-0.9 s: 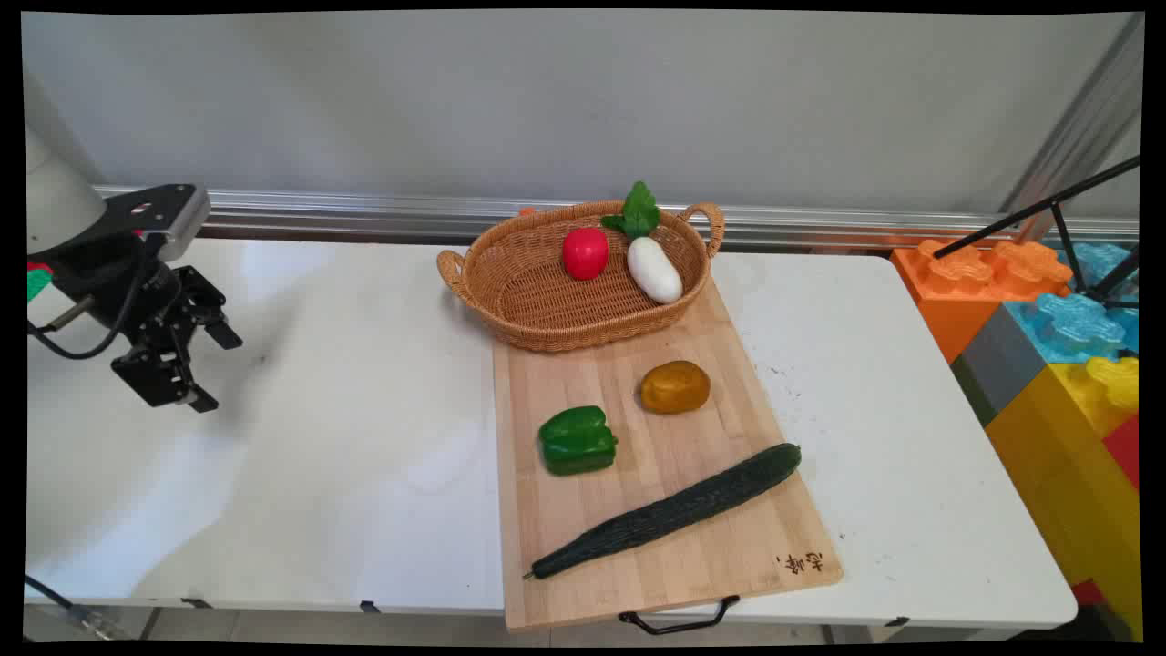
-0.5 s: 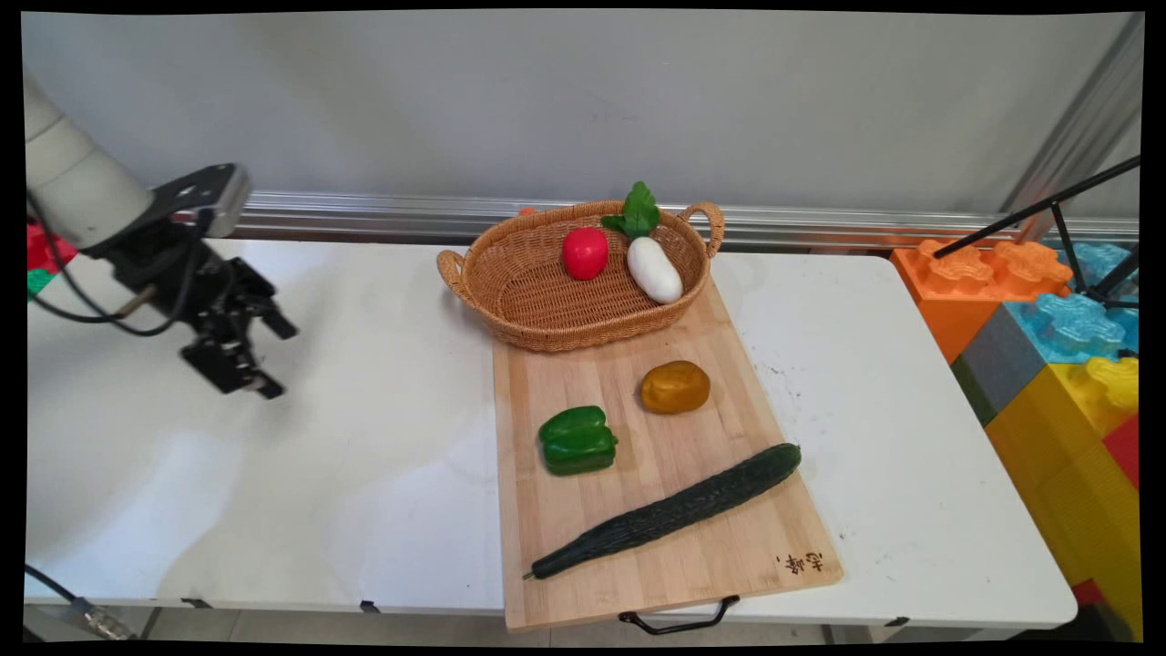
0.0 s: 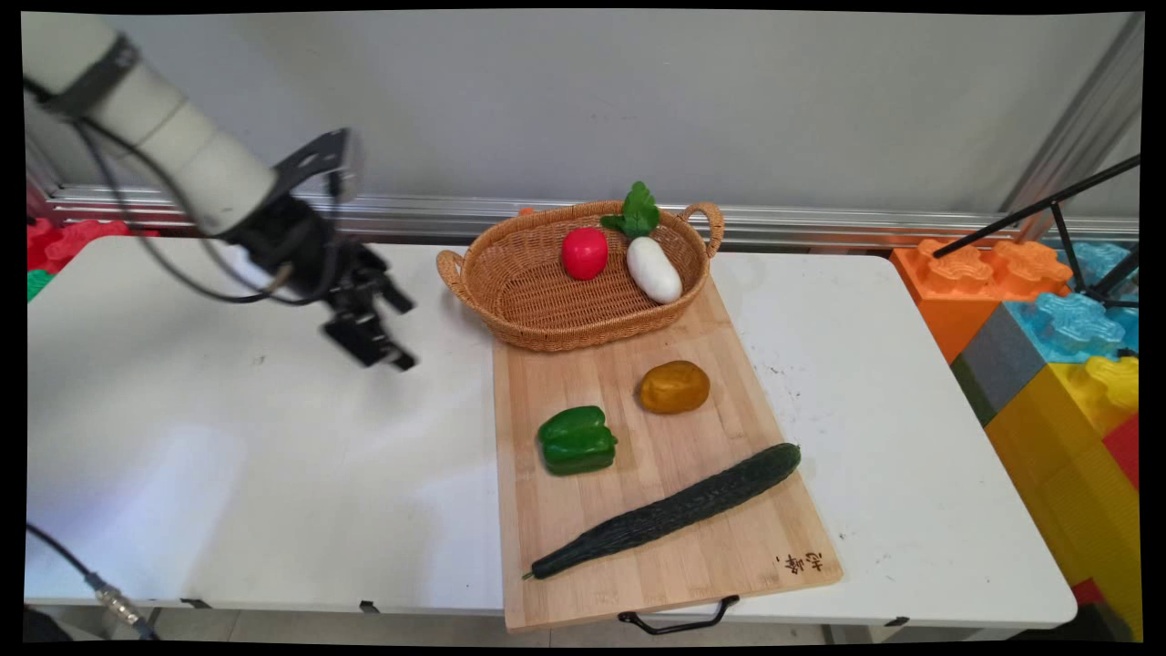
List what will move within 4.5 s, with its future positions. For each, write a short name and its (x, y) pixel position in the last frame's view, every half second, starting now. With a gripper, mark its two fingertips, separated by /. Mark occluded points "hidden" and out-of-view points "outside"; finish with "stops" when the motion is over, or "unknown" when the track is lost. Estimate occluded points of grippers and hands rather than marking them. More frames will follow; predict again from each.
yellow-brown potato: (674, 386) (674, 386) (674, 386) (674, 386) (673, 386) (666, 344) (658, 285) (641, 250) (608, 261) (581, 270)
black robot gripper: (410, 363)/(408, 308) (553, 342)/(534, 289) (641, 369)/(616, 321) (676, 390)/(650, 344) (684, 398)/(664, 362) (679, 355)/(662, 323) (672, 295)/(655, 264) (656, 258)/(640, 228) (622, 268)/(608, 241) (596, 275)/(583, 251)

